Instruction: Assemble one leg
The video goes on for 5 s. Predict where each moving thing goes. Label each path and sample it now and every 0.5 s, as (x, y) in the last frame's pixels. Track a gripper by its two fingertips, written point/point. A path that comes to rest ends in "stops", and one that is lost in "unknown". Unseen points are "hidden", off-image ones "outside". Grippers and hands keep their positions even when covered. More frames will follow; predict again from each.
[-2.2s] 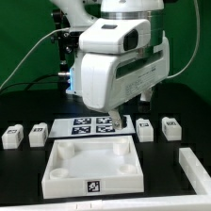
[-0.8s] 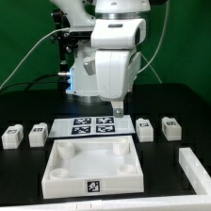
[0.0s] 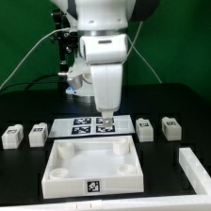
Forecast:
white square tabletop: (94, 167) (94, 167) (93, 169) (92, 170) (91, 172) (117, 175) (138, 177) (144, 176) stops
robot gripper: (108, 127)/(108, 107) (93, 152)/(93, 132) (93, 150)/(93, 135) (92, 149)/(92, 139) (92, 147)/(92, 143) (114, 151)/(114, 147) (132, 154)/(131, 149) (138, 155)/(137, 148) (137, 157)/(135, 145) (136, 160)/(132, 142) (137, 156)/(141, 137)

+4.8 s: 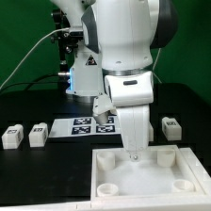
white table leg with tags: (171, 129) (171, 129) (171, 129) (171, 129) (171, 129) (171, 129) (171, 129) (175, 128) (176, 128) (176, 128) (177, 119)
robot gripper: (135, 161)/(131, 140) (141, 149)/(154, 131) (148, 137)/(178, 122) (155, 130)/(193, 120) (161, 126)/(200, 121) (158, 127)/(197, 123) (156, 130)/(195, 128) (165, 130)/(186, 128) (167, 130)/(184, 129) (167, 130)/(184, 129) (168, 119)/(186, 117)

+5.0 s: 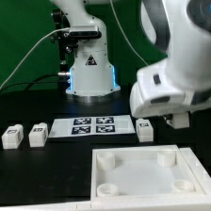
white table leg with tags: (177, 119) (178, 105) (172, 108) (167, 110) (166, 114) (187, 145) (188, 150) (192, 147) (186, 147) (186, 151) (188, 157)
robot gripper: (168, 119)/(186, 117) (169, 103)/(187, 99) (163, 103)/(181, 98) (156, 103)/(176, 98) (153, 105)/(175, 99) (173, 137)/(197, 130) (174, 141)/(197, 134) (179, 138)/(202, 131) (173, 138)/(197, 131) (172, 143)/(196, 135) (174, 148)/(198, 141)

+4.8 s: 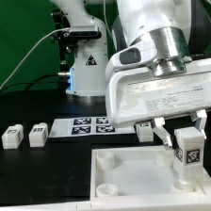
white table leg with tags: (189, 156) (187, 158) (186, 161) (185, 163) stops
robot gripper: (174, 147)/(198, 139) (173, 150)/(197, 142) (172, 153)/(196, 145) (170, 155)/(196, 148) (167, 158)/(202, 147) (164, 160)/(208, 147) (161, 147)/(207, 136) (163, 136)/(208, 124) (162, 138)/(206, 124) (158, 153)/(206, 140) (154, 174)/(208, 165)

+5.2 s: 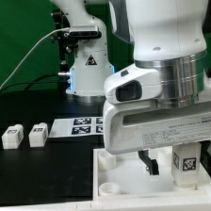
robot gripper: (156, 175)/(209, 165) (162, 161)/(205, 154) (170, 160)/(196, 155) (170, 158)/(192, 159) (168, 155)/(186, 167) (167, 152)/(193, 173) (167, 152)/(209, 167) (165, 160)/(209, 160) (171, 159)/(200, 160) (175, 155)/(194, 167) (175, 152)/(196, 173)

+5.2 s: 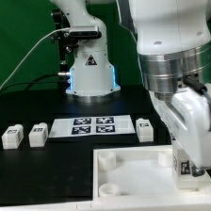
robot gripper: (175, 151)/(197, 176) (169, 157)/(206, 167) (163, 164)/(209, 161) (164, 167)/(205, 160) (170, 162)/(194, 165) (173, 160)/(189, 169) (176, 156)/(194, 175) (171, 154)/(208, 176) (167, 161)/(209, 169) (168, 164)/(206, 165) (173, 163)/(197, 167)

